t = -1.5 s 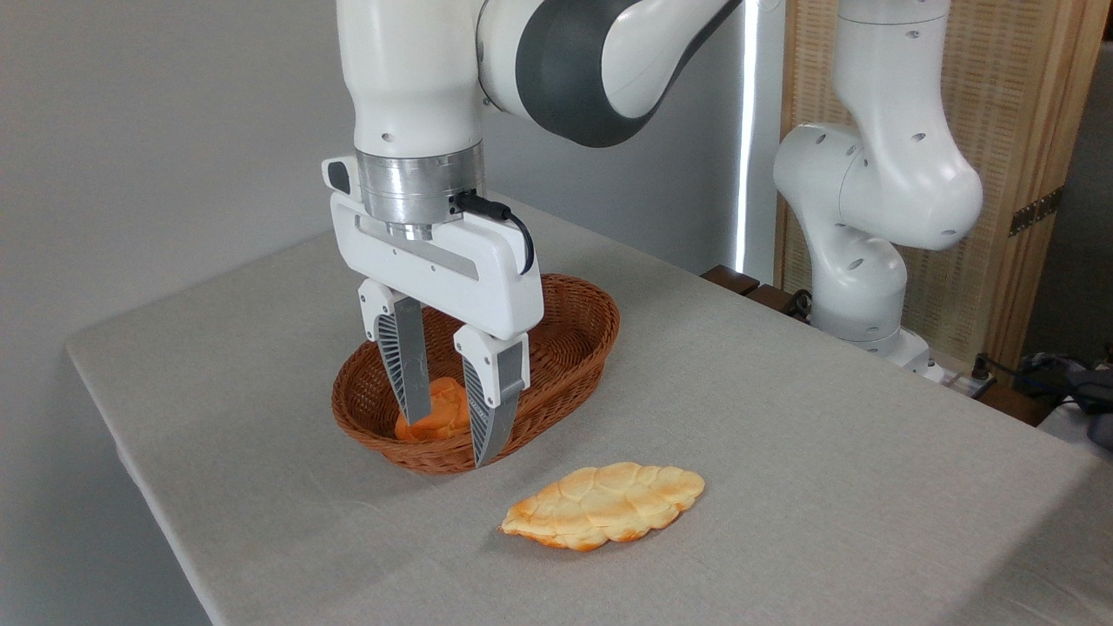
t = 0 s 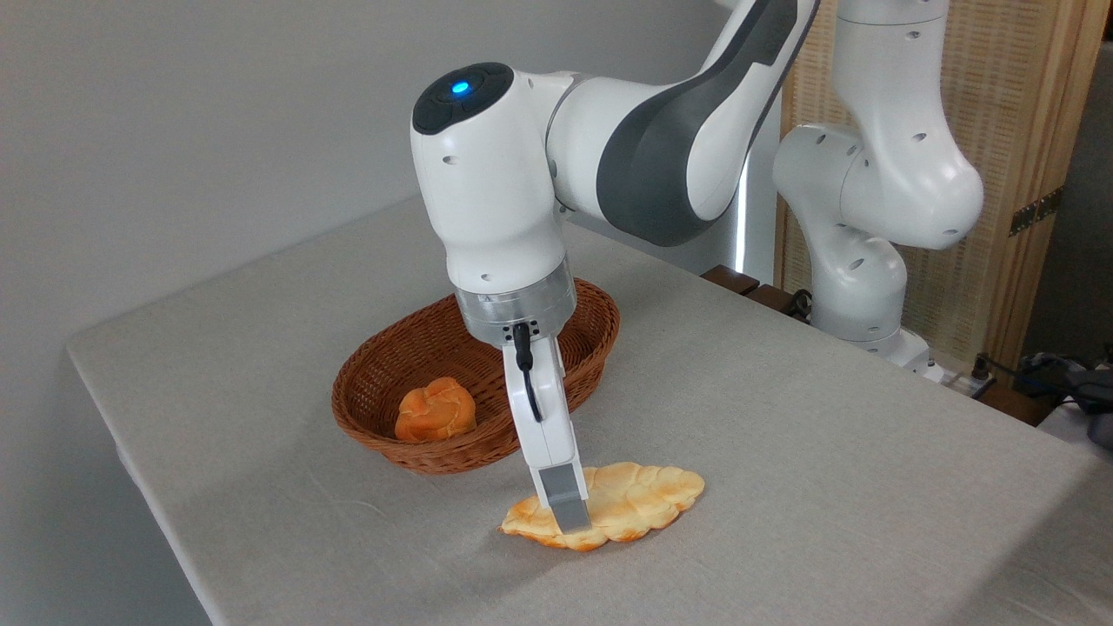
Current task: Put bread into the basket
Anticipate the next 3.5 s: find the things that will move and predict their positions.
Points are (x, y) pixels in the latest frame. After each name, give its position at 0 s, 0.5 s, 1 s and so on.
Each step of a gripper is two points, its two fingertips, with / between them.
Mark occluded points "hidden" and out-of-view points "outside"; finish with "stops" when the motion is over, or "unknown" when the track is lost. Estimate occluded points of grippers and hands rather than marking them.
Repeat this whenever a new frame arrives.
long pale yellow bread: (603, 506) (603, 508) (603, 504) (605, 507) (552, 455) (498, 390) (459, 344) (470, 369)
robot gripper: (556, 468)/(576, 530) (567, 482)/(586, 546) (570, 489)/(586, 539) (572, 487)/(589, 536) (526, 434)/(545, 476) (470, 374)/(498, 411) (425, 327)/(463, 363) (423, 329)/(468, 372)

